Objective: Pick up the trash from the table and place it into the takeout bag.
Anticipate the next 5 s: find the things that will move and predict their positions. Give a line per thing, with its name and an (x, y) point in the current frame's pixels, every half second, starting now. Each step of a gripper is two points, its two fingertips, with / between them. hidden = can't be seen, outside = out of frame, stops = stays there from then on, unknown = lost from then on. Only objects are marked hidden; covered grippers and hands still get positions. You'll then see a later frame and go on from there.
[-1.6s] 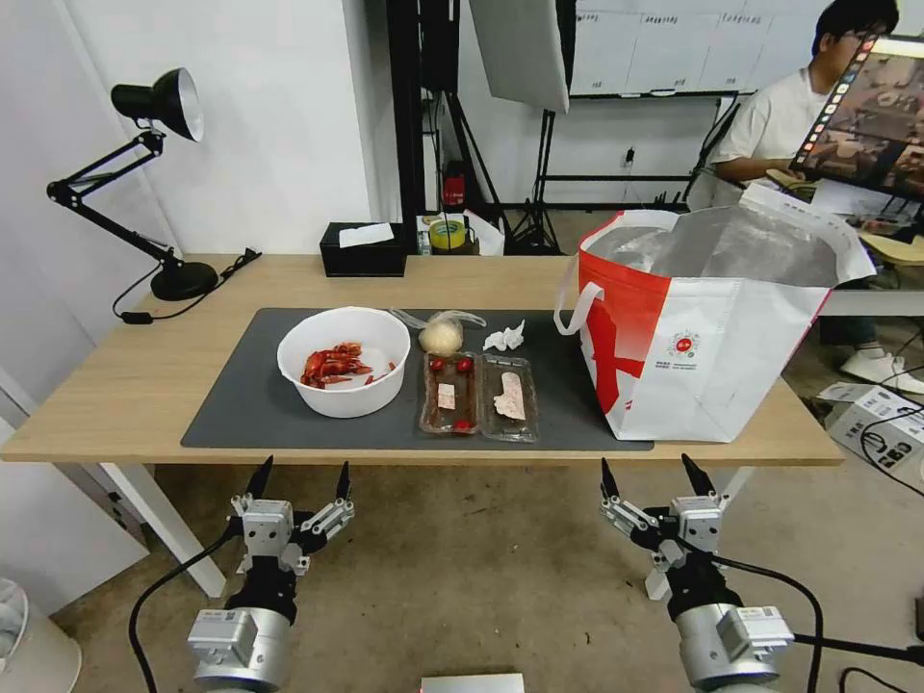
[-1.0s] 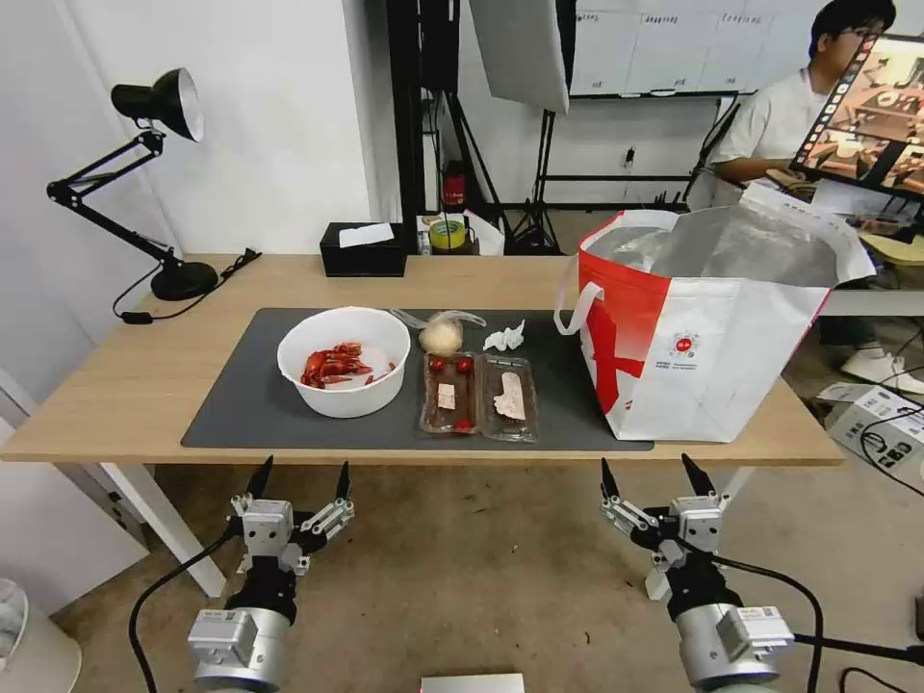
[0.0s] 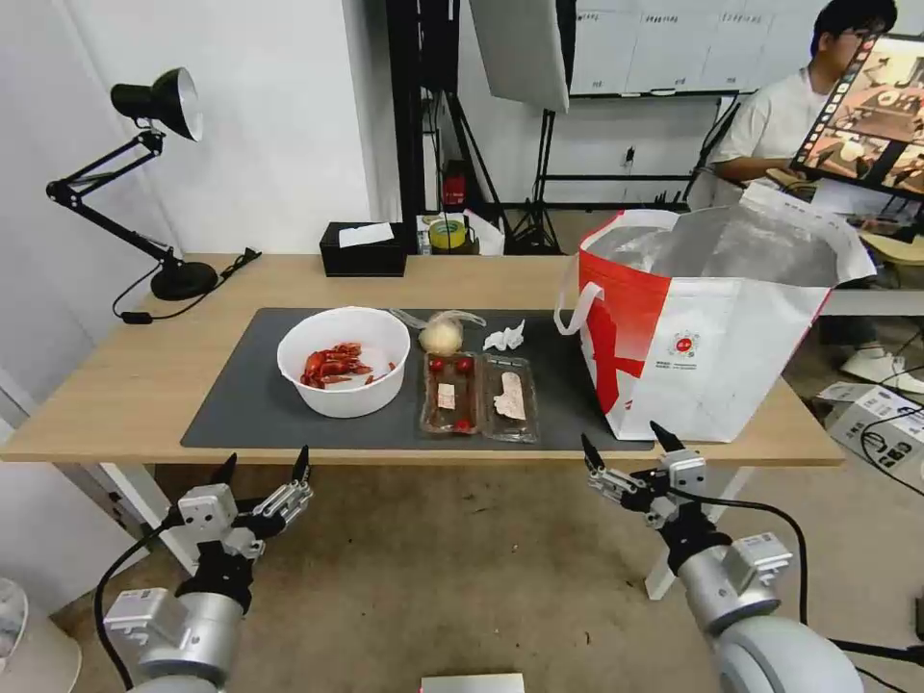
robot's left gripper: (233, 460)/(307, 449) (229, 459)/(305, 450) (238, 453)/(313, 449) (232, 461)/(307, 458) (226, 463)/(301, 459) (218, 463)/(294, 458) (217, 465)/(294, 459) (209, 465)/(286, 457) stops
robot's right gripper: (654, 428)/(584, 439) (649, 429)/(581, 437) (592, 424)/(575, 384) (551, 437)/(558, 386) (515, 446)/(523, 395) (495, 451)/(502, 400) (498, 448)/(506, 398) stops

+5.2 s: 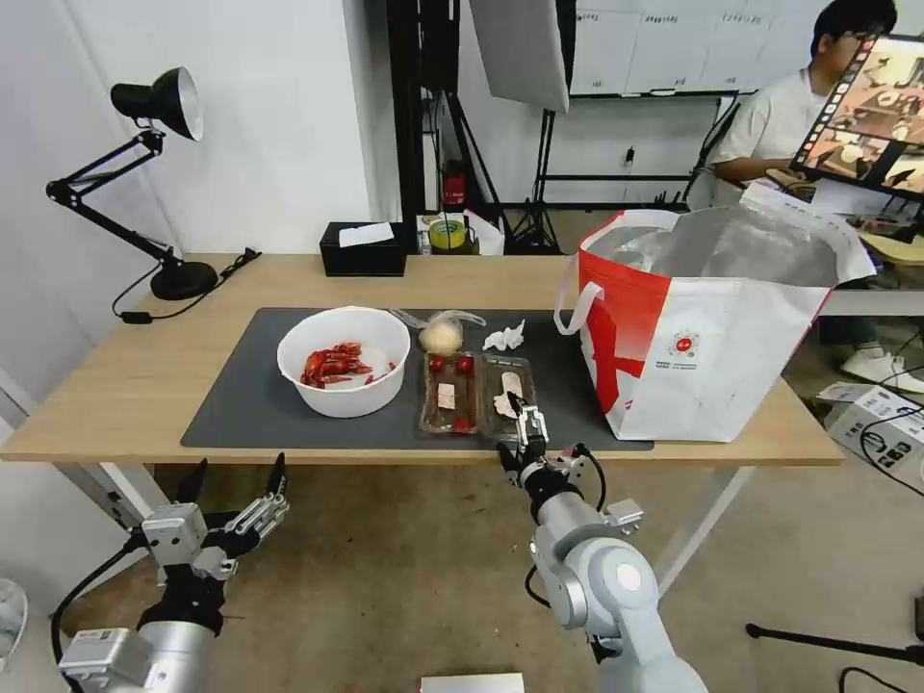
clear plastic clamshell food box: (478, 396) (478, 396) (478, 393) (472, 389) (462, 388) (450, 390) stops
robot's left gripper: (203, 466)/(283, 457) (202, 468)/(282, 458) (200, 467)/(280, 457) (198, 465)/(280, 456) (190, 464)/(273, 455) (187, 464)/(271, 454) (186, 460)/(270, 450) (188, 452)/(272, 444) (195, 448)/(276, 440) (218, 445)/(293, 440) (237, 439)/(308, 440)
robot's right gripper: (499, 446)/(508, 395) (499, 438)/(507, 388) (505, 427)/(514, 377) (507, 415)/(516, 364) (492, 399)/(498, 346) (444, 409)/(426, 360) (452, 398)/(434, 350) (483, 316)/(456, 321) (441, 330)/(441, 330) (439, 350)/(439, 350) (440, 354)/(440, 354)

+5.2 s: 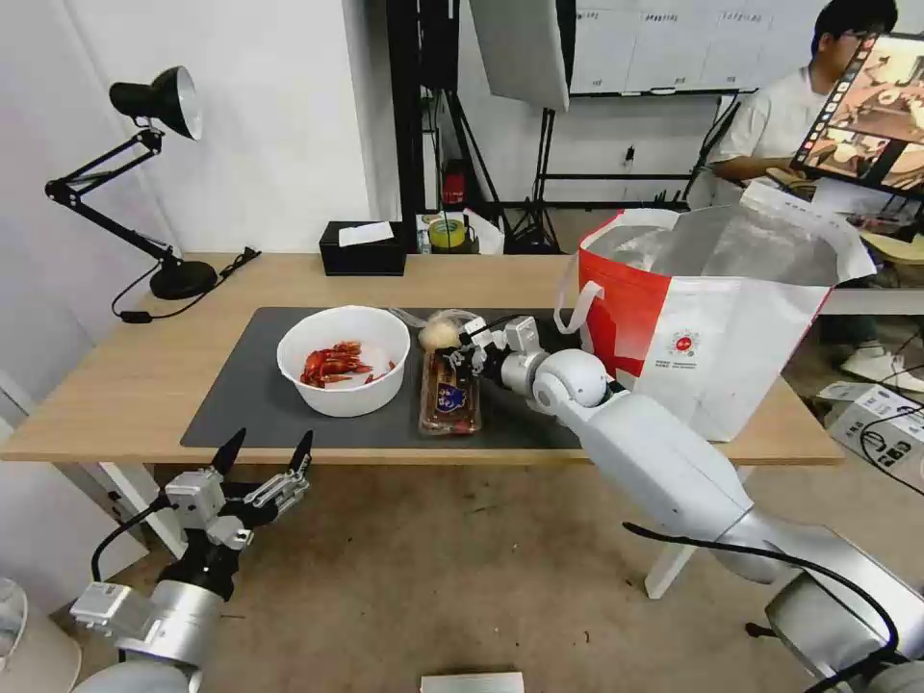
robot's left gripper: (245, 434)/(314, 435) (309, 421)/(361, 421) (362, 427)/(384, 403) (382, 423)/(413, 403) (393, 426)/(428, 408) (393, 417)/(431, 398) (410, 414)/(447, 390) (426, 412)/(463, 387) (429, 409)/(463, 384) (445, 403)/(460, 392) (451, 403)/(451, 402)
robot's right gripper: (438, 352)/(438, 352) (439, 332)/(439, 332) (430, 336)/(430, 336) (434, 334)/(434, 334) (445, 338)/(445, 338) (445, 339)/(445, 339) (446, 338)/(445, 338) (449, 337)/(449, 337) stops

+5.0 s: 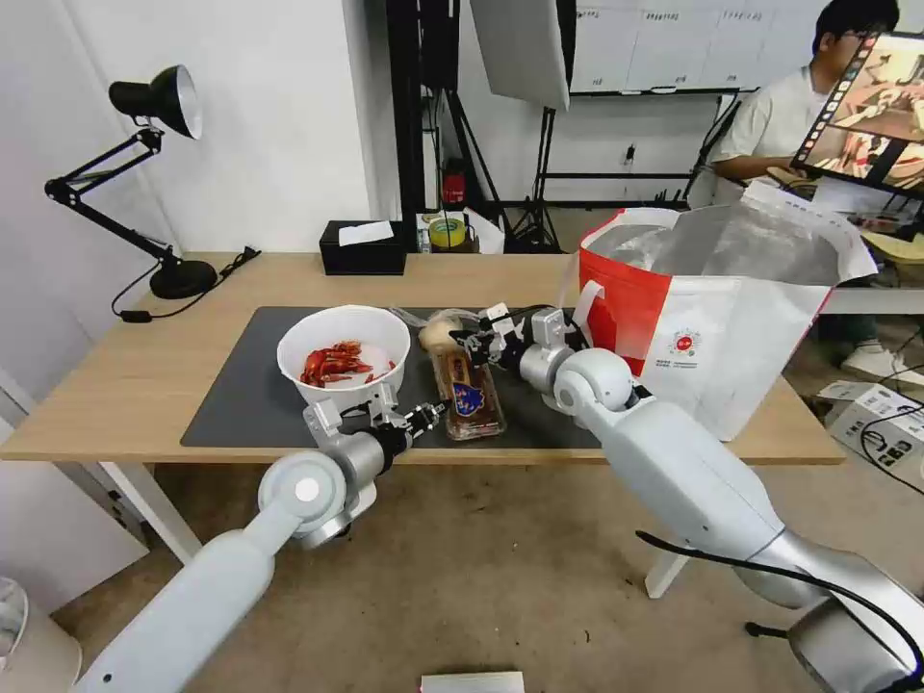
clear plastic clamshell food box: (466, 394) (460, 386) (458, 380) (448, 374) (445, 347) (445, 315) (536, 245) (627, 176) (661, 199) (671, 206) hidden
robot's left gripper: (451, 403)/(451, 402) (444, 397)/(444, 396) (442, 393)/(442, 393) (431, 388)/(431, 388) (423, 367)/(423, 367) (425, 332)/(426, 332) (491, 242)/(491, 242) (612, 191)/(612, 191) (647, 214)/(648, 214) (658, 224)/(665, 223) (624, 212)/(671, 202)
robot's right gripper: (453, 334)/(452, 334) (466, 317)/(466, 317) (514, 315)/(513, 315) (561, 361)/(560, 361) (611, 402)/(578, 405) (674, 456)/(606, 461) (682, 477)/(611, 481) (671, 488)/(601, 491) (668, 492)/(598, 494) (667, 493)/(598, 495) (658, 489)/(590, 492)

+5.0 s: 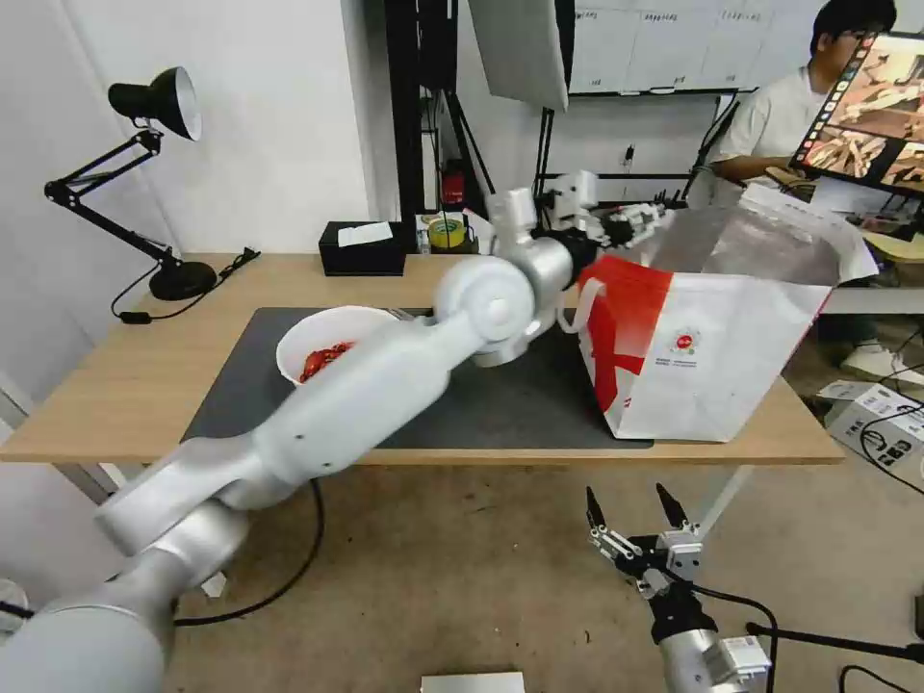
robot's left gripper: (624, 212)/(671, 202) (478, 242)/(539, 253) (374, 316)/(436, 344) (276, 379)/(345, 396) (250, 441)/(319, 450) (257, 441)/(325, 451) (275, 430)/(340, 443) (260, 430)/(327, 442) stops
robot's right gripper: (658, 489)/(590, 492) (653, 477)/(585, 481) (648, 467)/(580, 472) (651, 464)/(582, 468) (656, 469)/(585, 479) (652, 472)/(581, 482) (622, 425)/(555, 442) (574, 371)/(513, 389) (564, 373)/(505, 370) (566, 356)/(509, 346) (552, 337)/(498, 328)

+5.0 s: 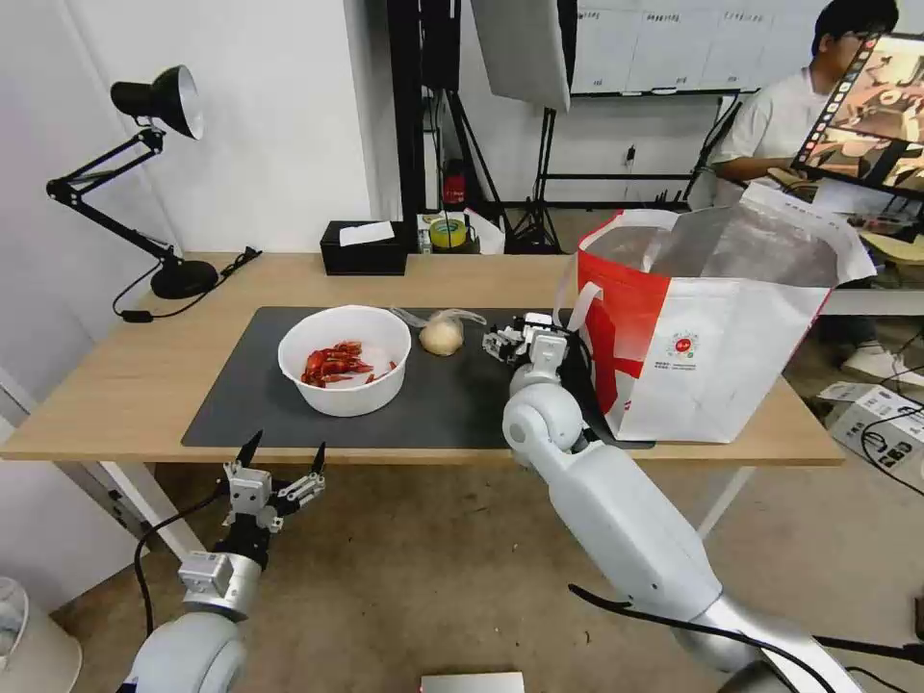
crumpled white tissue: (504, 338) (504, 338) (504, 338) hidden hidden hidden hidden hidden hidden (511, 293) (559, 244)
robot's left gripper: (260, 435)/(326, 444) (261, 437)/(327, 447) (261, 436)/(327, 445) (261, 432)/(327, 441) (258, 428)/(325, 437) (260, 427)/(326, 437) (260, 426)/(327, 436) (261, 425)/(328, 435) (255, 426)/(323, 437) (241, 422)/(311, 432) (242, 422)/(313, 432)
robot's right gripper: (552, 337)/(498, 328) (533, 330)/(480, 326) (528, 329)/(478, 327) (534, 324)/(485, 321) (527, 328)/(479, 327) (531, 335)/(484, 333) (524, 338)/(499, 336) (519, 328)/(519, 328) (536, 290)/(536, 290) (511, 280)/(511, 280) (558, 225)/(557, 225)

